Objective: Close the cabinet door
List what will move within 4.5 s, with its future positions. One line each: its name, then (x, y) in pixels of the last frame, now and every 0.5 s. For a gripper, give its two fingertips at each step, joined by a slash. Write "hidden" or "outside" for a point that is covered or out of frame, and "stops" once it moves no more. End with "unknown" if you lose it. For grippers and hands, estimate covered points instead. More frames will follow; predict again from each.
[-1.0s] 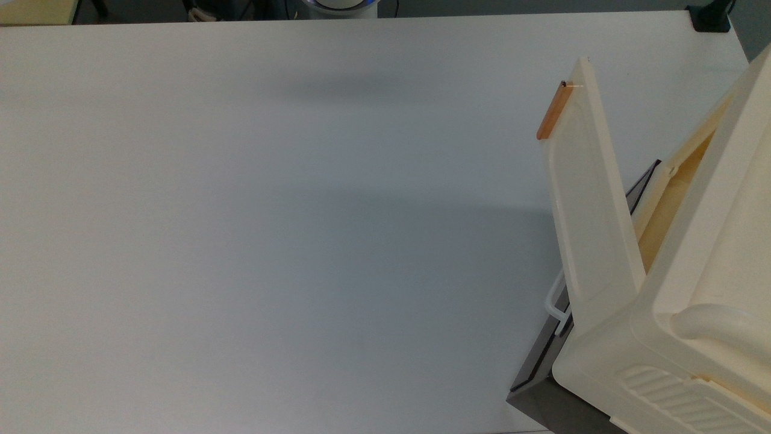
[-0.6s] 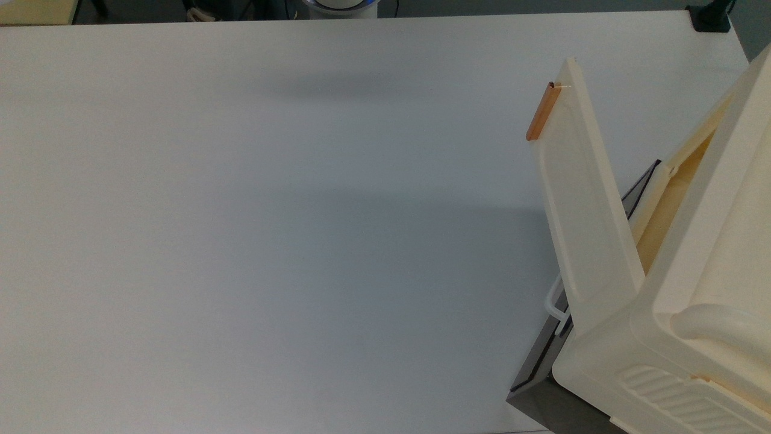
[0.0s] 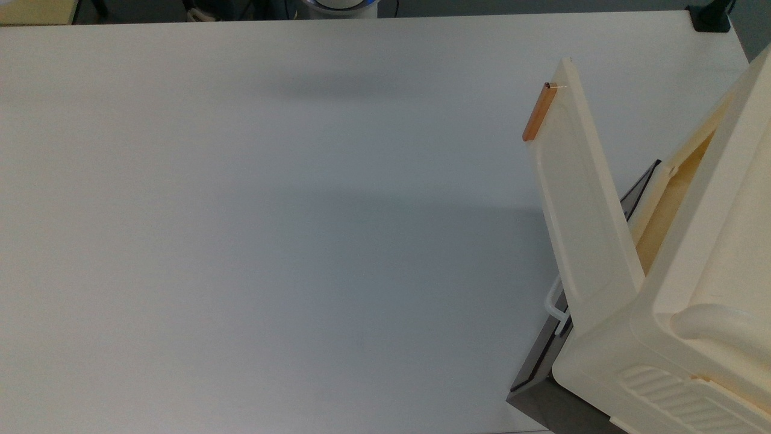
cream cabinet door with copper handle: (582, 201) (581, 201) (579, 201) (577, 201) (586, 201) (642, 207) (659, 216) stops
gripper: outside (219, 5)/(253, 4) (302, 41)/(305, 40) (381, 98)/(387, 95) (529, 135)/(535, 128) (621, 112)/(627, 106) (658, 137)/(662, 132) (674, 134)/(678, 130) (523, 103)/(529, 99) (335, 65)/(348, 63)

